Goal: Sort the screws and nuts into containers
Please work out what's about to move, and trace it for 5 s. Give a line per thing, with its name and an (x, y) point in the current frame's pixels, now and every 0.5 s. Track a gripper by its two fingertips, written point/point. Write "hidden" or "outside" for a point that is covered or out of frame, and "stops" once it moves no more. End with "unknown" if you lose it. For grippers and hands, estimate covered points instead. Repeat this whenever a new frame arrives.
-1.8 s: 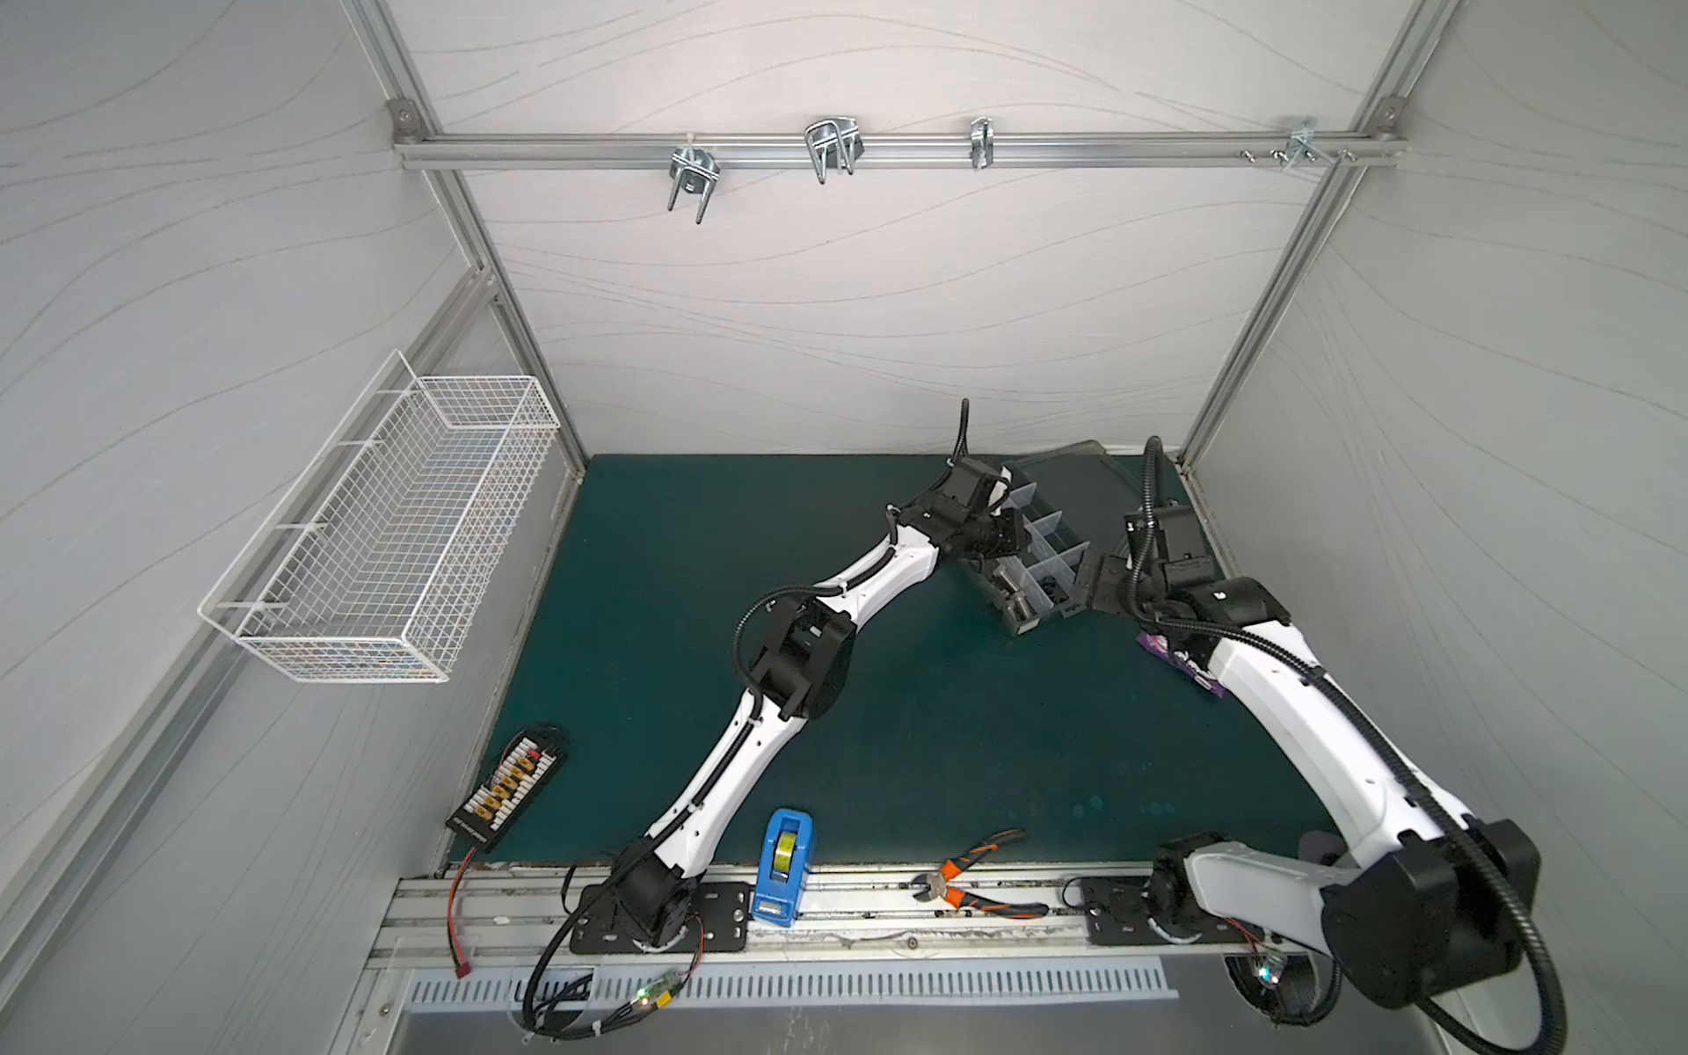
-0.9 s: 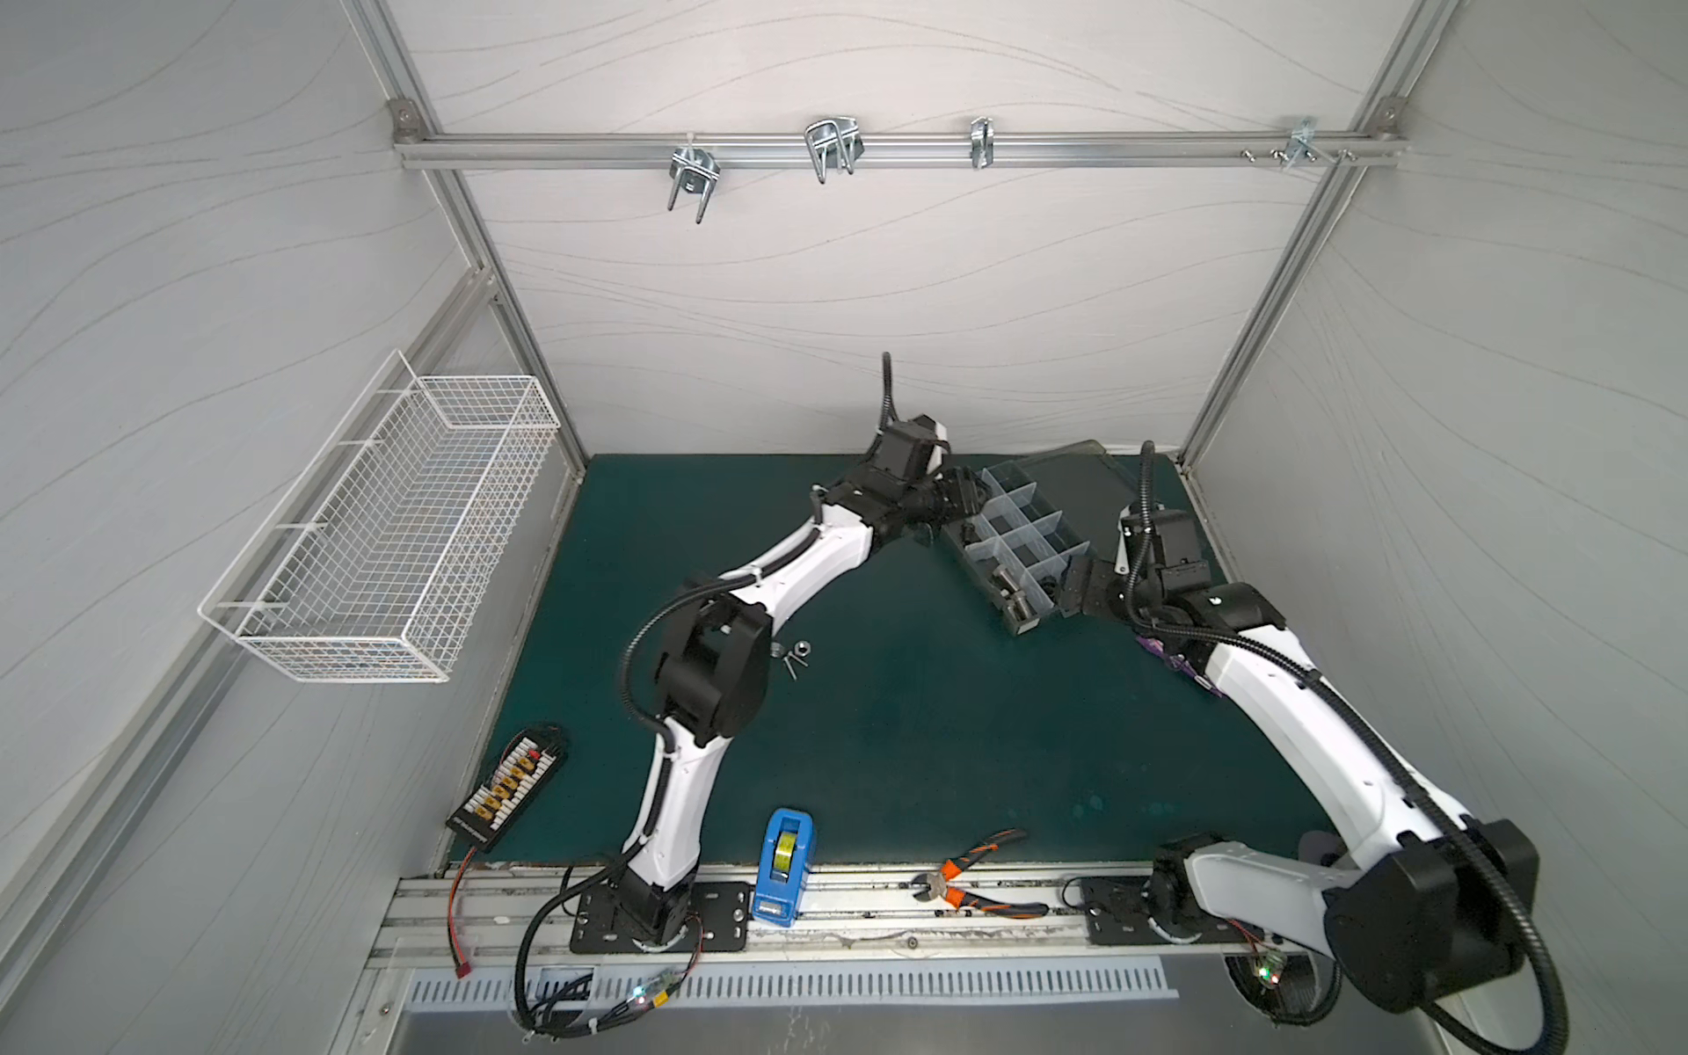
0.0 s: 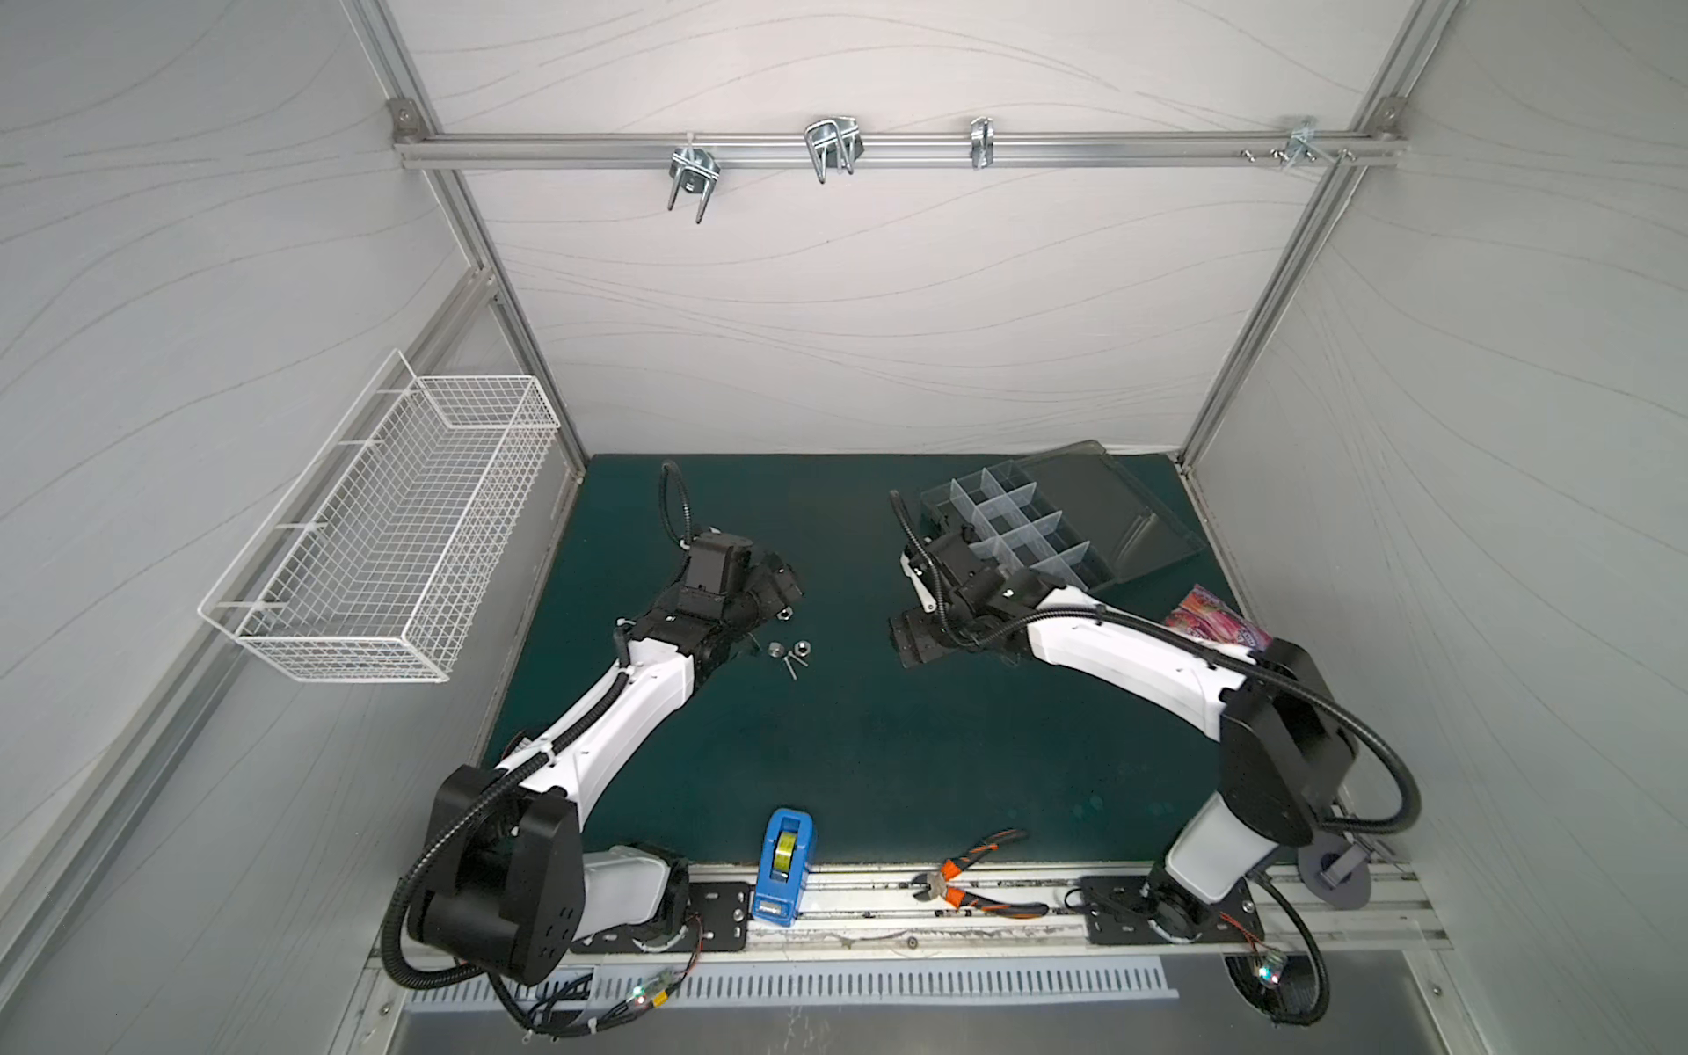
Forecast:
left gripper: (775, 601)/(789, 615) (732, 685)/(743, 698) (712, 725)/(722, 739) stops
right gripper: (905, 659)/(897, 633) (851, 674)/(841, 652) (822, 676)/(813, 657) (811, 675)/(803, 659) (806, 673)/(798, 658) (802, 670)/(794, 657) (800, 667)/(794, 657) (799, 666)/(795, 660) (809, 675)/(806, 670) (844, 686)/(841, 681) (866, 673)/(864, 667)

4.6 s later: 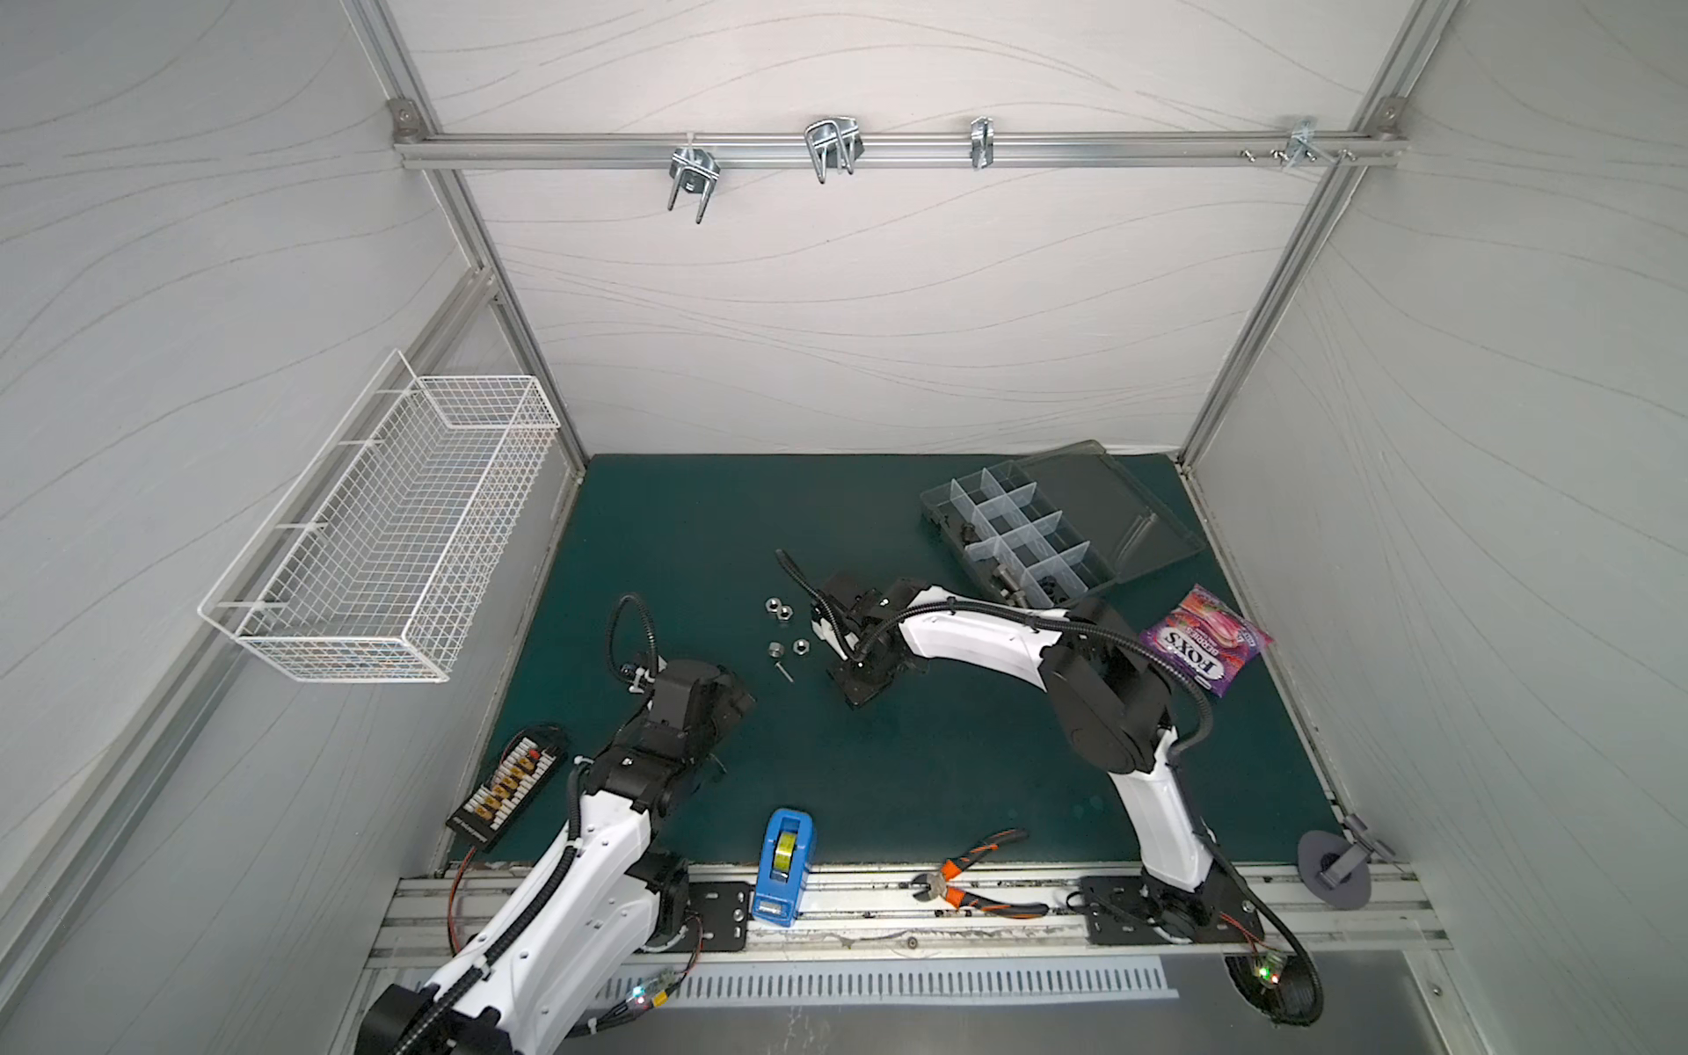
right gripper: (852, 688)/(849, 683) (870, 669)/(867, 663) (911, 629)/(908, 623) (1002, 566)/(999, 561) (1028, 552)/(1026, 547) (1035, 551)/(1031, 546) (1038, 553)/(1031, 546) (990, 569)/(982, 558) (891, 619)/(884, 606) (814, 664)/(806, 650) (792, 676)/(784, 663)

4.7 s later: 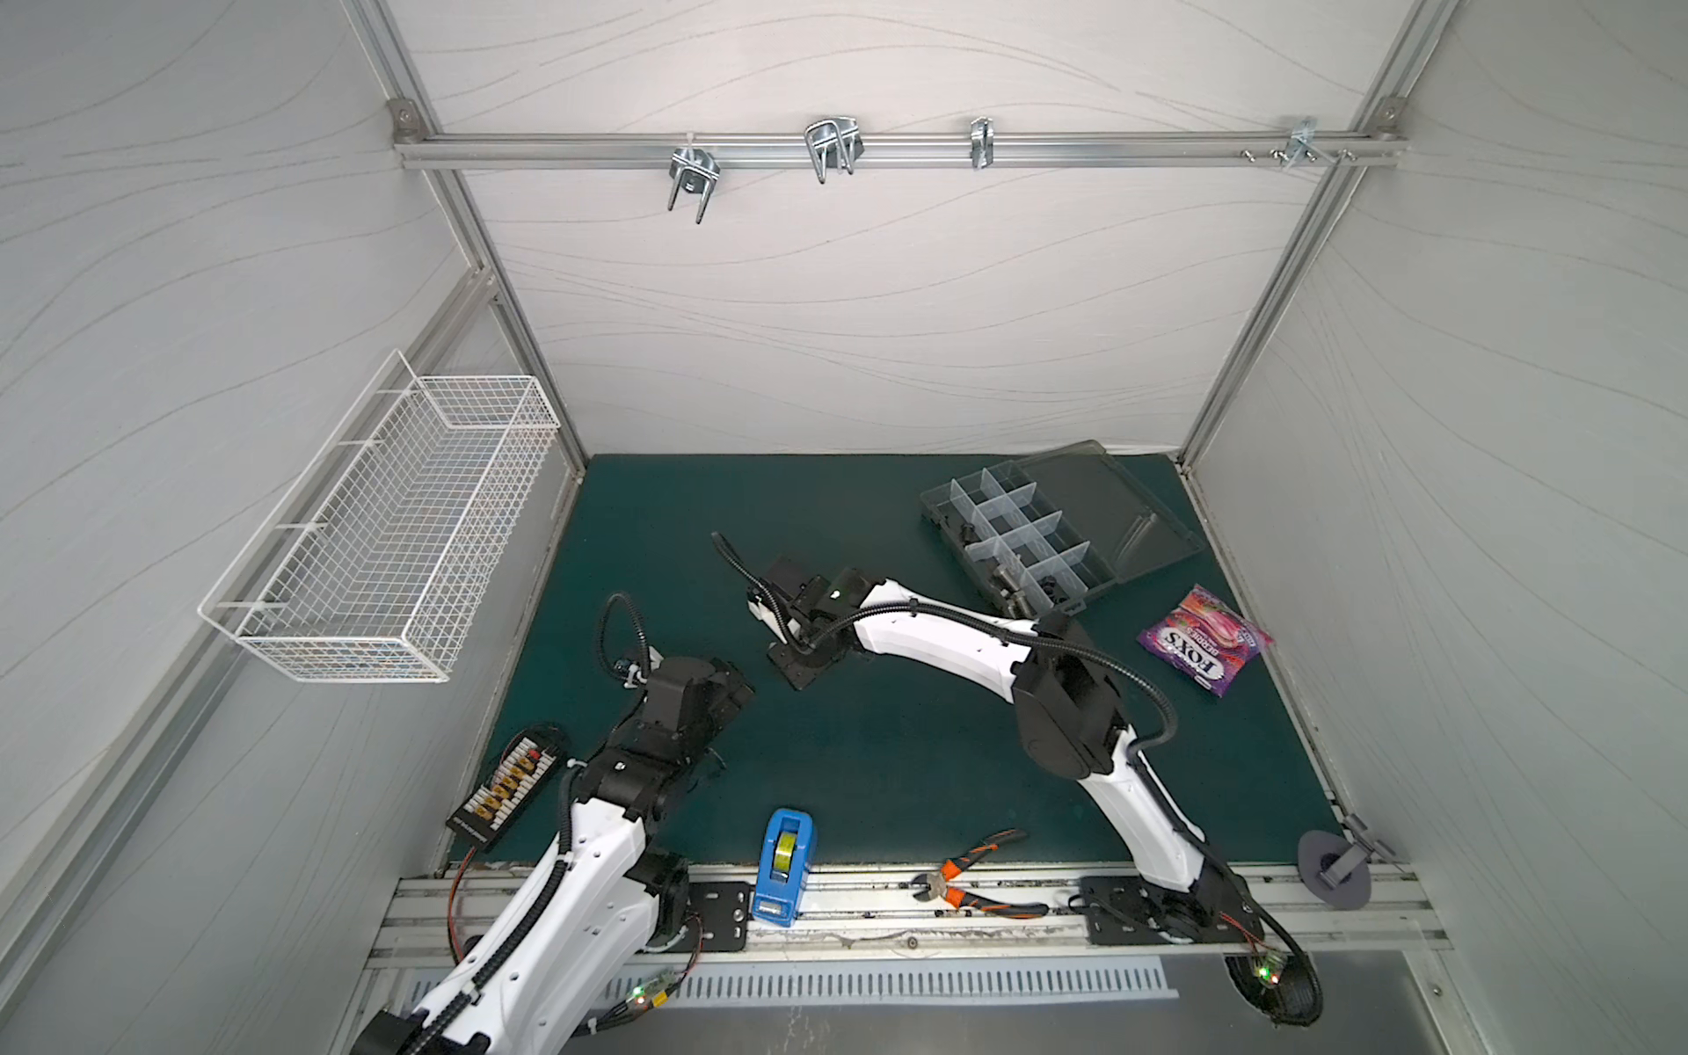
right gripper: (794, 675)/(786, 662) (791, 677)/(783, 664) (788, 679)/(780, 666) (785, 679)/(779, 668) (783, 675)/(781, 670) (800, 687)/(797, 682) (824, 686)/(821, 681) (880, 636)/(878, 631) (951, 582)/(948, 576) (1017, 540)/(1015, 535) (1027, 546)/(1024, 541)

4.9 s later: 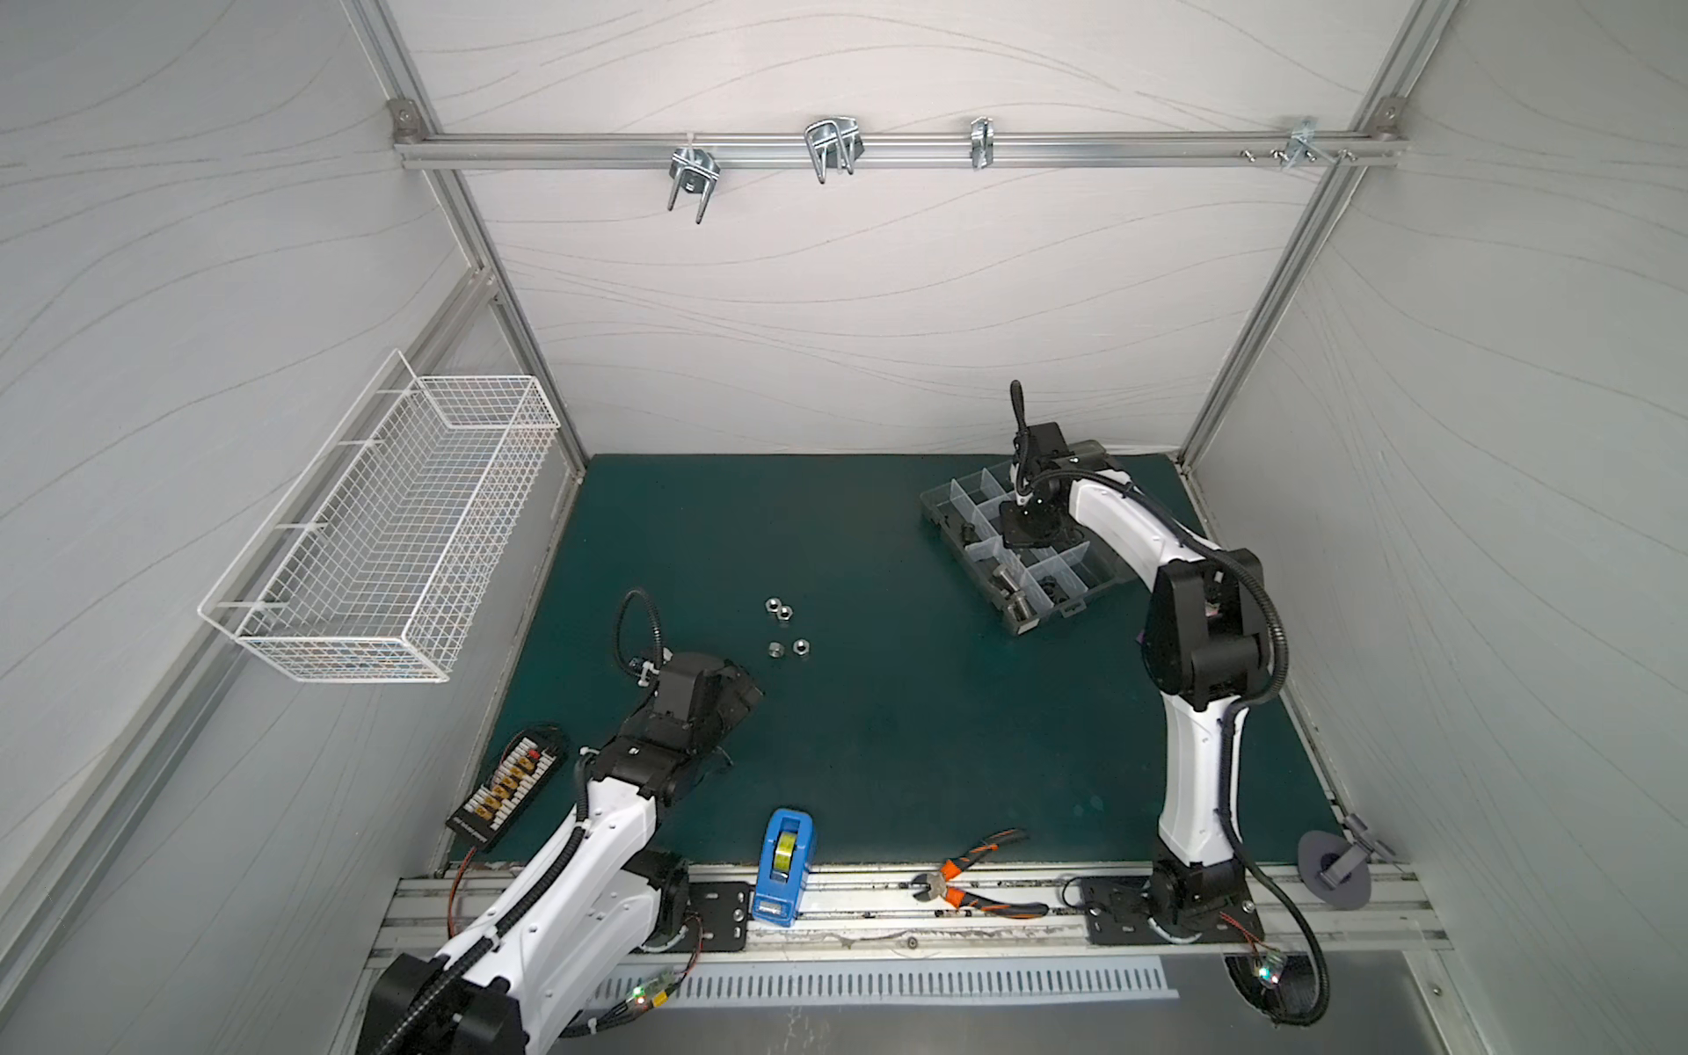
right gripper: (1026, 546)/(1023, 541) (1032, 549)/(1027, 543) (1037, 553)/(1030, 545) (971, 577)/(963, 565) (880, 616)/(870, 603) (817, 649)/(806, 636) (807, 651)/(796, 638) (805, 651)/(794, 638) (805, 649)/(796, 640) (808, 650)/(801, 642) (827, 659)/(821, 651)

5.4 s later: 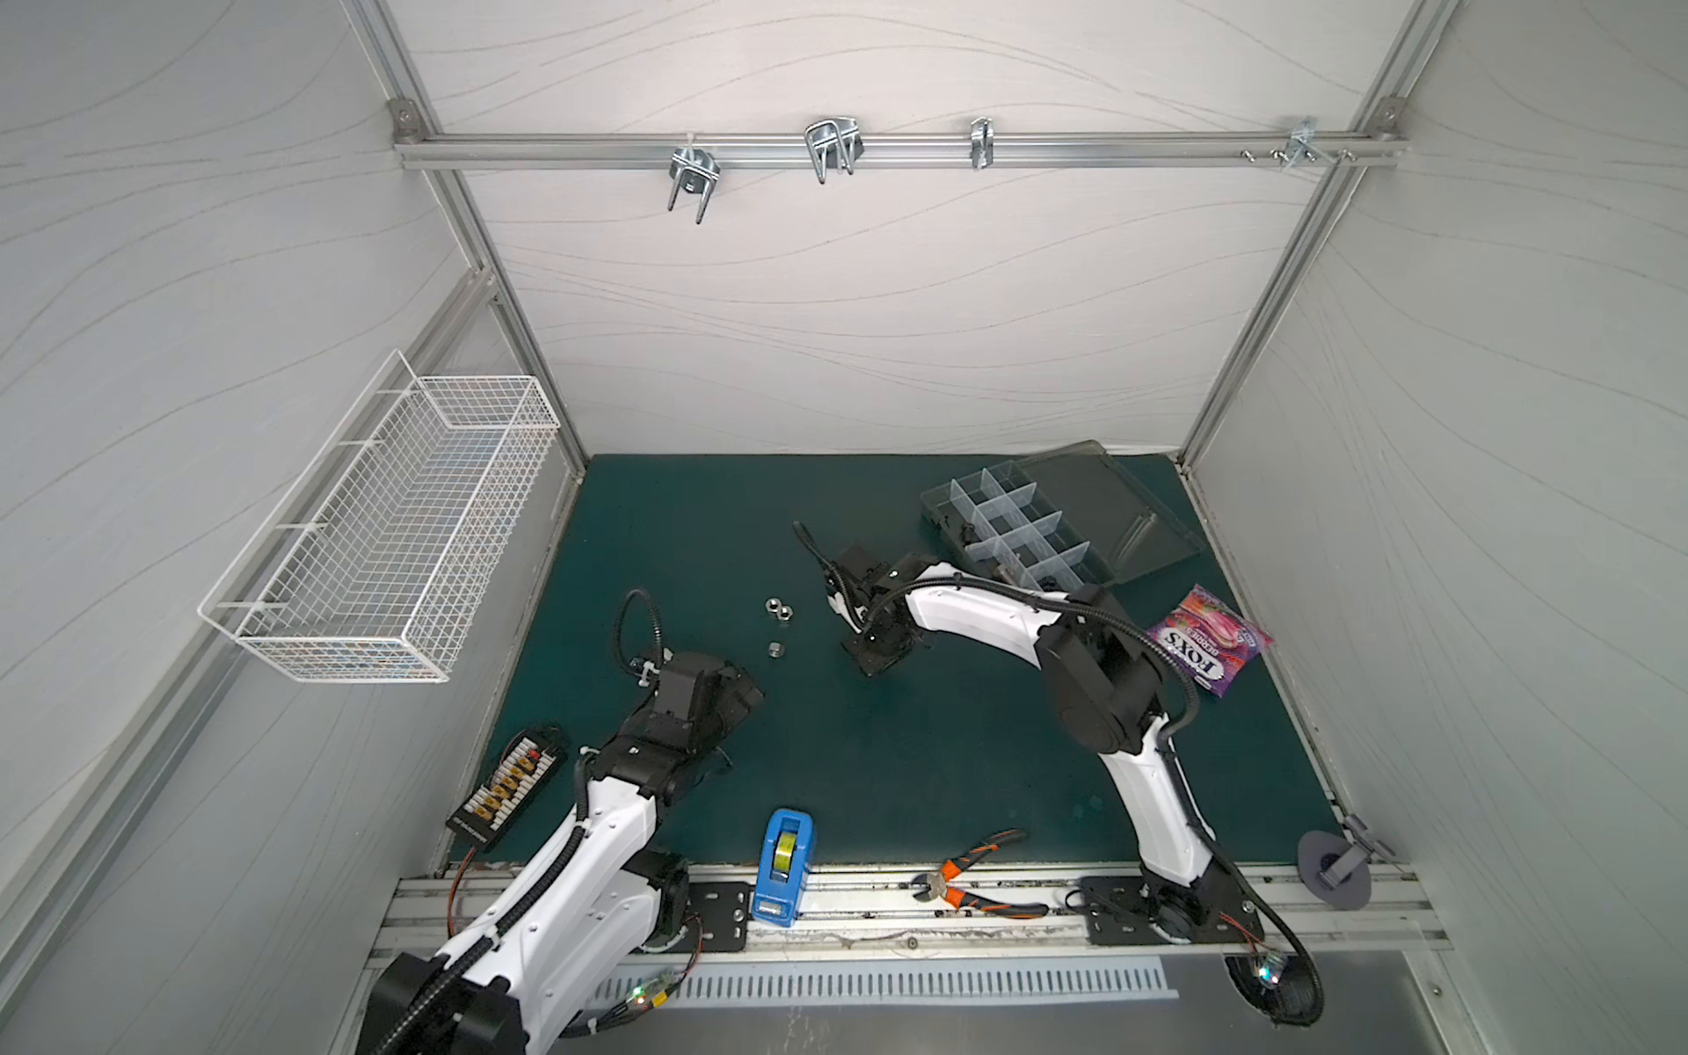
right gripper: (868, 659)/(862, 651) (905, 638)/(899, 630) (957, 579)/(952, 572) (1010, 520)/(1005, 514) (1017, 522)/(1012, 516) (1020, 524)/(1011, 517) (1005, 535)/(994, 524) (921, 591)/(911, 577) (826, 652)/(816, 636) (783, 667)/(773, 651) (780, 660)/(771, 646)

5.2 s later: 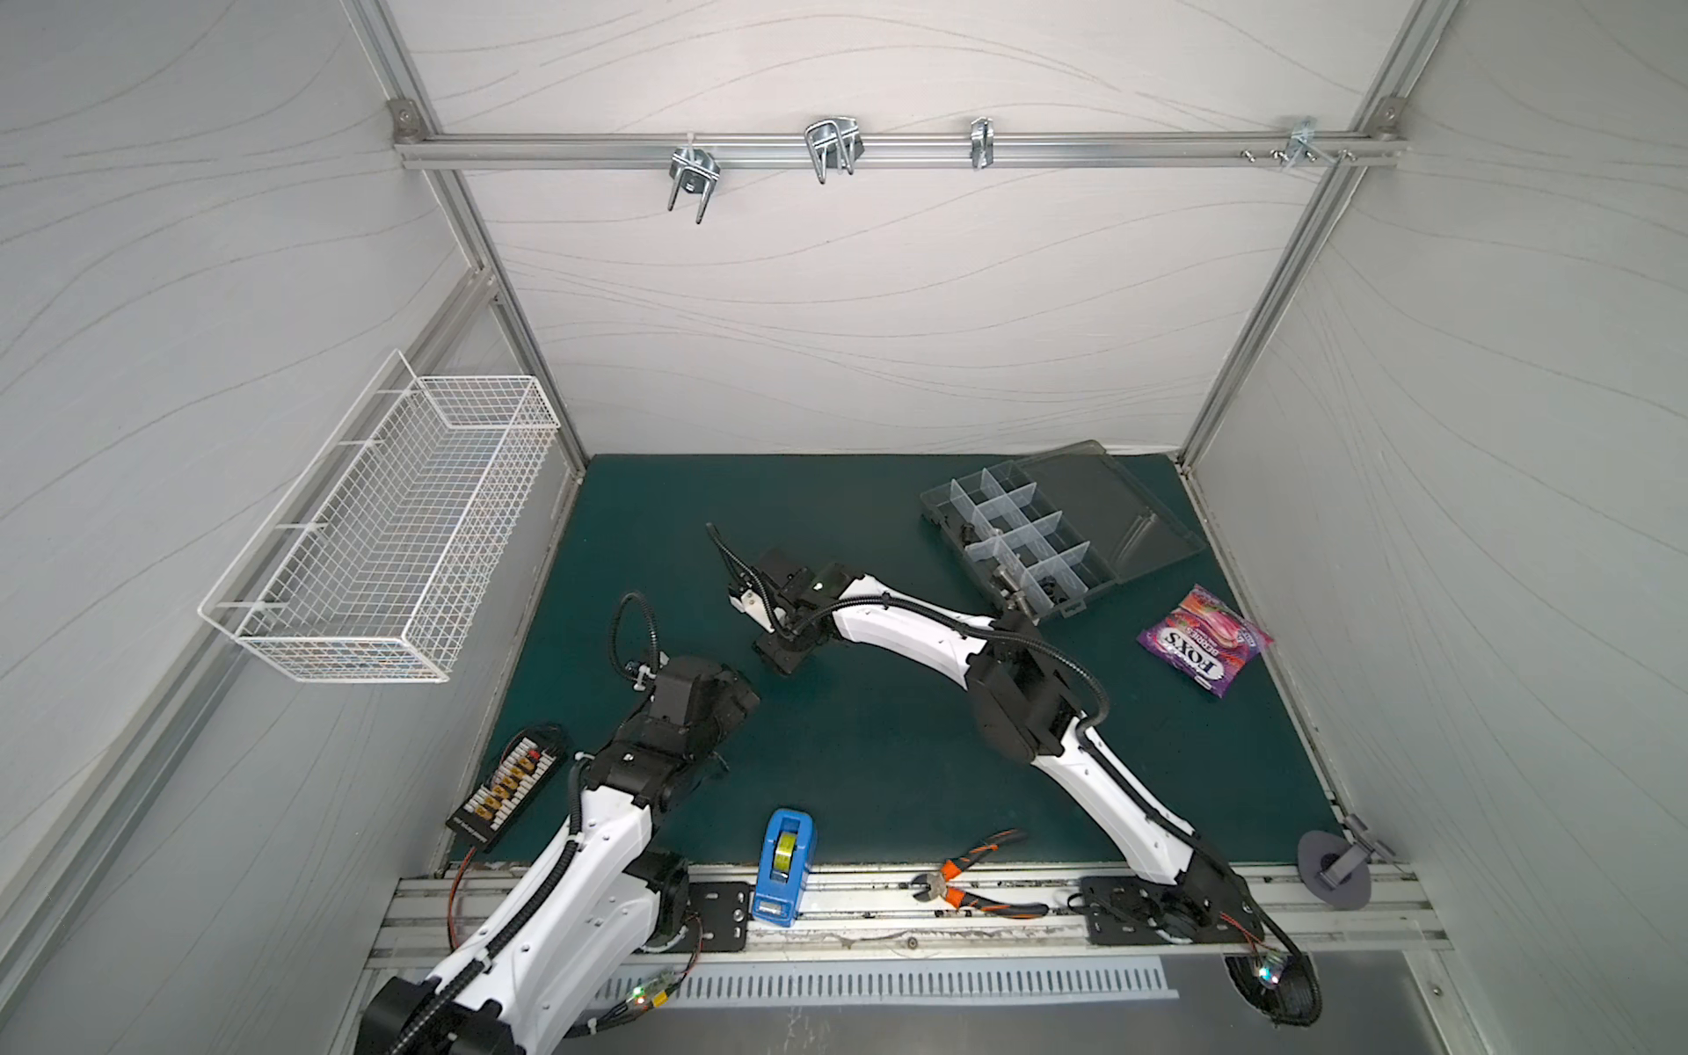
right gripper: (778, 657)/(770, 644) (778, 654)/(773, 646) (778, 654)/(773, 646) (787, 659)/(782, 651) (857, 582)/(852, 574) (960, 535)/(955, 527) (1002, 519)/(997, 514) (1013, 523)/(1007, 518) (1020, 527)/(1010, 520) (1021, 525)/(1010, 518) (963, 538)/(952, 527)

